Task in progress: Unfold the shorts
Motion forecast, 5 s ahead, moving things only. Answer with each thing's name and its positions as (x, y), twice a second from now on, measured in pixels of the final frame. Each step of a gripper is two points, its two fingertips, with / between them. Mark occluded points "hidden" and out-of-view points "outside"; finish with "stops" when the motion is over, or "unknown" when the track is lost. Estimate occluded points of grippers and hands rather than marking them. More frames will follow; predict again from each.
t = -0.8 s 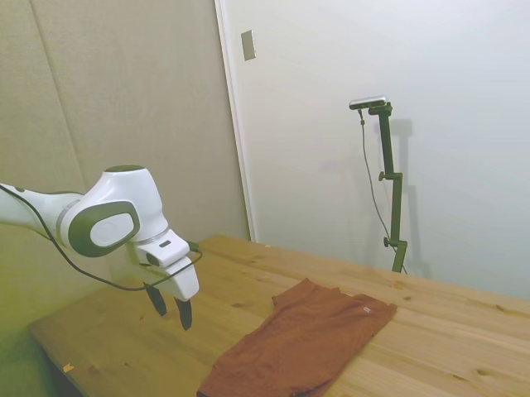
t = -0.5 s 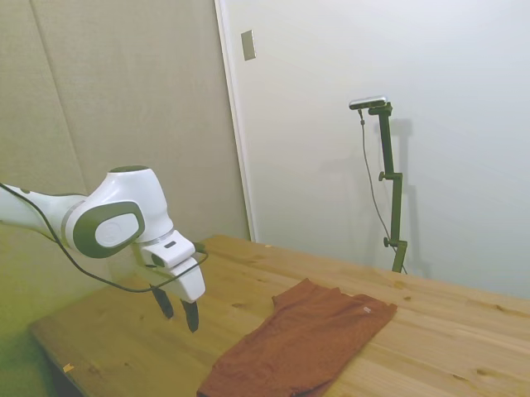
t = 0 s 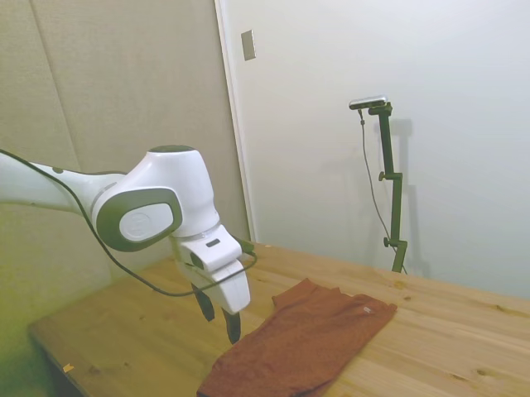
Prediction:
rust-brown shorts: (295, 346) (295, 346) (295, 346) (295, 346) (295, 346) (294, 345) (289, 344) (281, 342) (272, 340) stops
gripper: (234, 337)/(212, 317) (274, 395)/(249, 357) outside/(269, 370) outside/(256, 369) outside/(260, 375) (274, 388)/(268, 380) (269, 353)/(269, 353) (232, 305)/(232, 305) (188, 316)/(188, 316) (226, 304)/(213, 300) (322, 287)/(299, 272)

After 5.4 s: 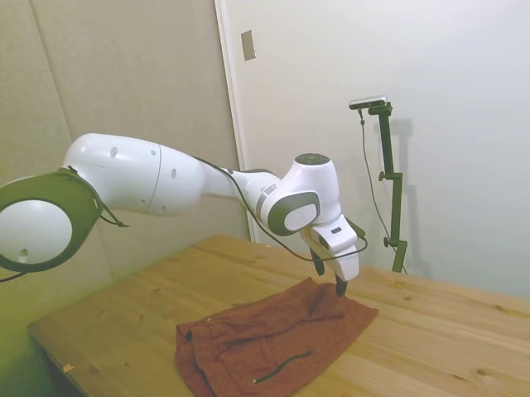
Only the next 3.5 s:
rust-brown shorts: (269, 339) (269, 339) (269, 339) (269, 339) (269, 336) (267, 330) stops
gripper: (342, 294)/(324, 275) (331, 300)/(314, 281) (330, 301)/(320, 290) (326, 297)/(322, 293) (308, 272)/(308, 272) (272, 250)/(272, 250) (242, 258)/(242, 258) (245, 255)/(241, 254)

